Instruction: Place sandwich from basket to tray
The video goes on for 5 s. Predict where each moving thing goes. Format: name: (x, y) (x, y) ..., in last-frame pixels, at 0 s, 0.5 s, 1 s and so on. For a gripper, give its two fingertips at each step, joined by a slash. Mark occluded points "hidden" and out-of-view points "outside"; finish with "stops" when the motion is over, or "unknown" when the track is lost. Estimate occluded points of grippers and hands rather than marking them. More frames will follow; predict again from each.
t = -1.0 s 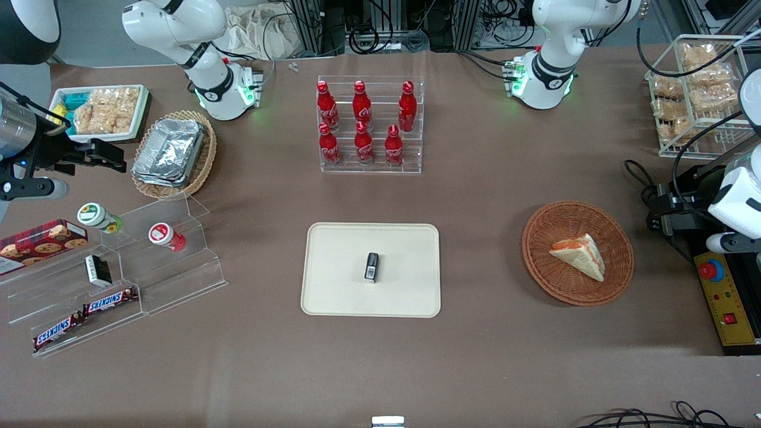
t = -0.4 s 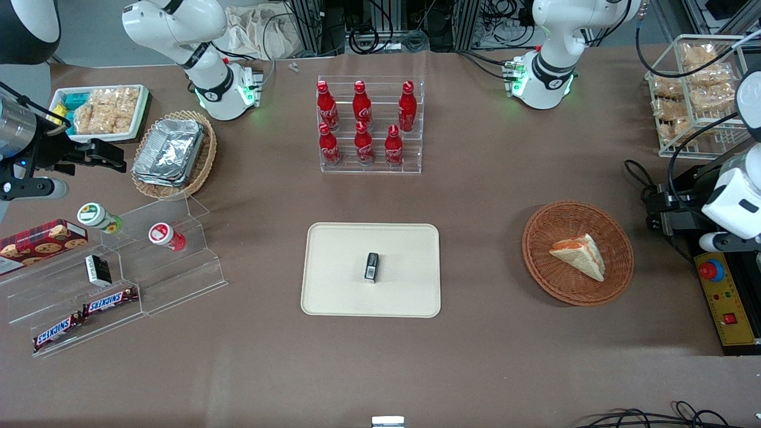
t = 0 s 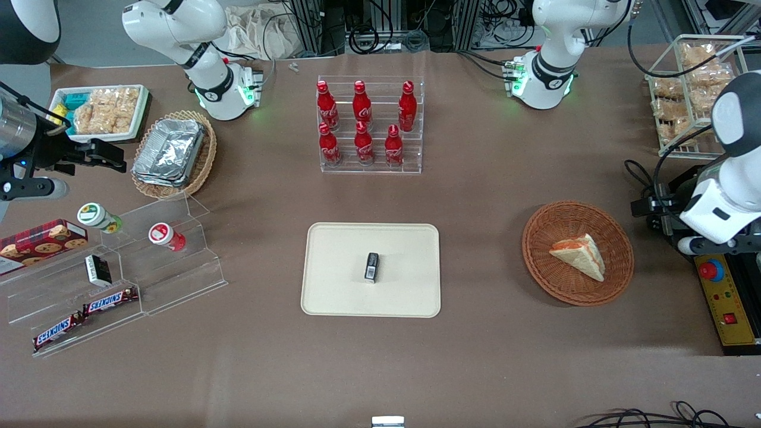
triangular sandwich: (579, 256) (579, 256) (579, 256) (579, 256) (579, 256) (579, 256) (580, 256) (576, 252) (558, 234) (539, 216) (503, 231)
gripper: (635, 219)/(679, 216) (611, 233)/(644, 220) (595, 249)/(618, 227) (595, 259)/(612, 234) (589, 262)/(605, 237) (584, 266)/(598, 241) (580, 263)/(587, 249) (590, 252)/(595, 243) (595, 218)/(600, 212) (540, 210)/(548, 206) (486, 209)/(494, 207)

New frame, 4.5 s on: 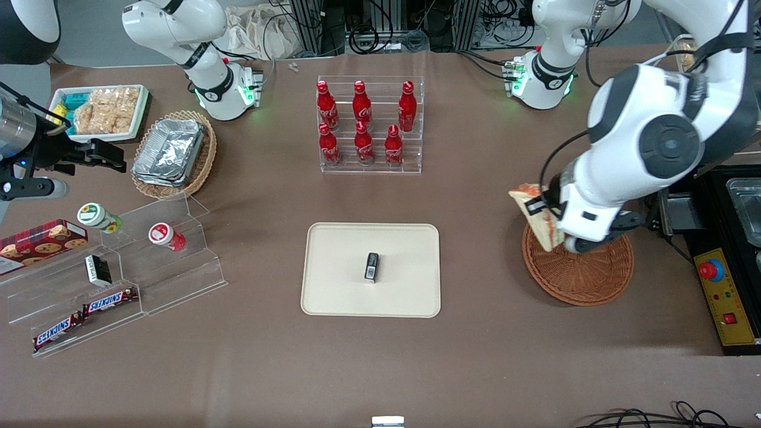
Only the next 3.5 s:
triangular sandwich: (539, 215) (502, 232) (465, 248) (433, 262) (421, 264) stops
gripper: (538, 210)/(545, 206) (484, 210)/(492, 208) (443, 234)/(450, 233) (427, 254)/(433, 253) (417, 257)/(425, 257) (409, 260)/(440, 259) (451, 250)/(489, 247) (546, 229)/(591, 229)

